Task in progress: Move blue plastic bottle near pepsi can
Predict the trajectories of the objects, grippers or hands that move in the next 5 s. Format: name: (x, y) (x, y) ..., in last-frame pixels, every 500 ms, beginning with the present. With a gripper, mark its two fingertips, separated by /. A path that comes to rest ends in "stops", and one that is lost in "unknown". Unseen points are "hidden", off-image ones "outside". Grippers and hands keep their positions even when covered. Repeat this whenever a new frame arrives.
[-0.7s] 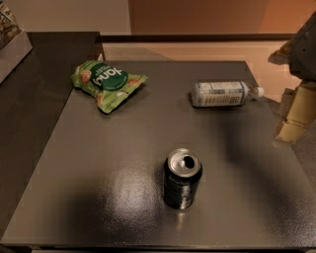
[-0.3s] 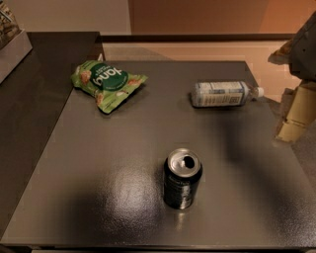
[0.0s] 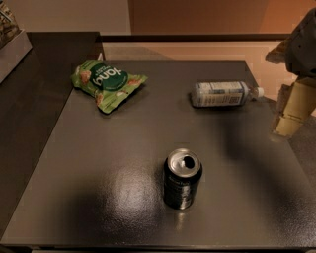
clear plastic bottle with blue and white label: (225, 94) (225, 94) (225, 94) (225, 94) (225, 94) (225, 94) (225, 94) (226, 92) (226, 95) (224, 100) (218, 110)
robot gripper with tan fingers: (277, 138)/(268, 58) (266, 129)/(259, 59) (256, 121)/(251, 58) (246, 114)/(243, 58) (240, 114)/(238, 62) (235, 112)/(235, 69) (232, 105)/(231, 81) (233, 103)/(232, 83) (234, 106)/(232, 85) (233, 112)/(230, 89) (229, 124)/(225, 98)

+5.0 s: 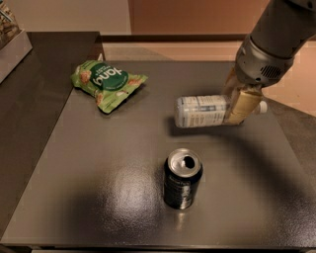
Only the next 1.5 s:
clear plastic bottle with blue and white label: (218, 110) (206, 128) (199, 144) (200, 147)
robot gripper with tan fingers: (229, 124)/(225, 98) (216, 142)/(212, 116) (209, 159)/(205, 131) (210, 161)/(206, 134)

